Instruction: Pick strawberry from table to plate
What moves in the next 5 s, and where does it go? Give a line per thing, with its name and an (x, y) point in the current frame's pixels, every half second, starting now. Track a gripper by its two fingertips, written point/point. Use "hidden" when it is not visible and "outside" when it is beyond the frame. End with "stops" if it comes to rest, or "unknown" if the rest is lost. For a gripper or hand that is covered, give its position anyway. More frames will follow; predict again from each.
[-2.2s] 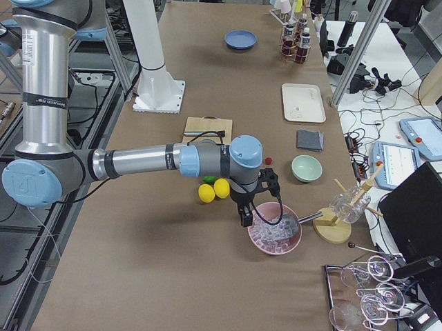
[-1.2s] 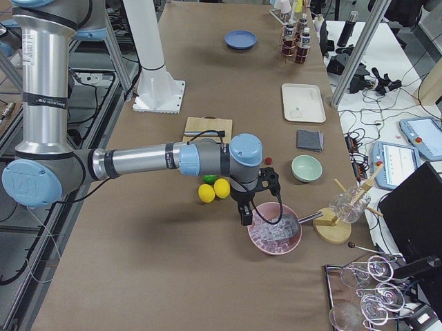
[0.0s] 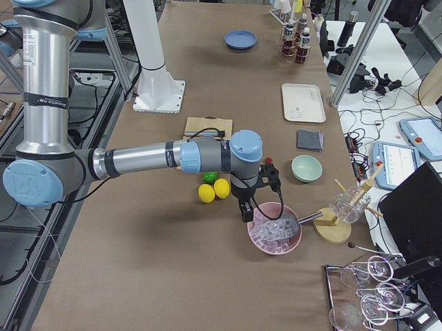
robot's left gripper: outside outside outside outside/(240, 1) (243, 1)/(240, 6) (245, 15)/(242, 19) (246, 26)/(244, 30) (245, 31)/(244, 35) (244, 33)/(243, 36) stops
robot's right gripper: (238, 197)/(245, 220) (238, 195)/(245, 217) (238, 193)/(246, 215) (238, 193)/(245, 215) (237, 193)/(244, 215) (237, 192)/(243, 214) (237, 191)/(243, 213) (237, 191)/(243, 213) (237, 191)/(243, 213) (237, 190)/(243, 212) (238, 187)/(244, 209)

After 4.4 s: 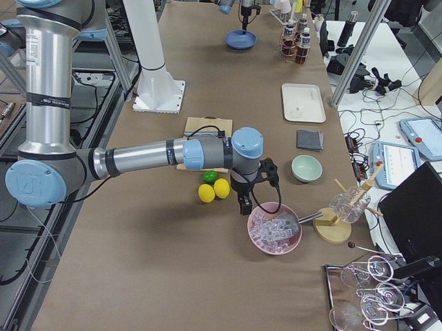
blue plate: (240, 39) (241, 40) (243, 43) (244, 57) (246, 72) (244, 81) (240, 87) (237, 92) (235, 96) stops
red strawberry: hidden hidden hidden hidden (268, 161) (268, 161) (268, 161) (268, 161) (268, 159) (269, 135) (264, 115)
robot's left gripper: (243, 34)/(243, 37) (243, 35)/(242, 37) (244, 36)/(243, 37) (249, 39)/(249, 39) (245, 62)/(245, 62) (238, 78)/(238, 78) (235, 82)/(235, 82) (232, 84)/(233, 84) (231, 83)/(233, 85) (231, 81)/(233, 85) (240, 75)/(242, 78)
robot's right gripper: (237, 190)/(243, 212) (238, 188)/(244, 210) (239, 182)/(245, 205) (251, 156)/(255, 176) (263, 146)/(268, 163) (268, 149)/(272, 165) (268, 152)/(272, 167) (269, 155)/(273, 168) (269, 158)/(271, 164) (273, 137)/(275, 142) (264, 108)/(266, 112)

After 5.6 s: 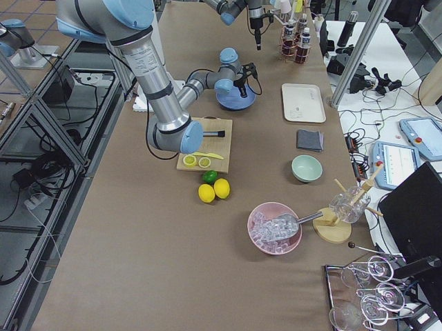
red strawberry: (244, 96) (239, 96) (235, 96) hidden hidden hidden (234, 96) stops
robot's left gripper: (258, 49)/(258, 53) (258, 43)/(258, 48) (257, 43)/(257, 47) (258, 41)/(258, 45) (264, 21)/(263, 25) (264, 2)/(262, 7) outside outside outside outside outside
robot's right gripper: (245, 93)/(246, 98) (237, 94)/(238, 98) (235, 95)/(237, 99) (235, 90)/(239, 101) (254, 89)/(259, 101) (279, 118)/(285, 133) (285, 172)/(290, 194) (270, 221)/(271, 249) (266, 236)/(266, 266) (267, 236)/(268, 265) (267, 234)/(268, 263)

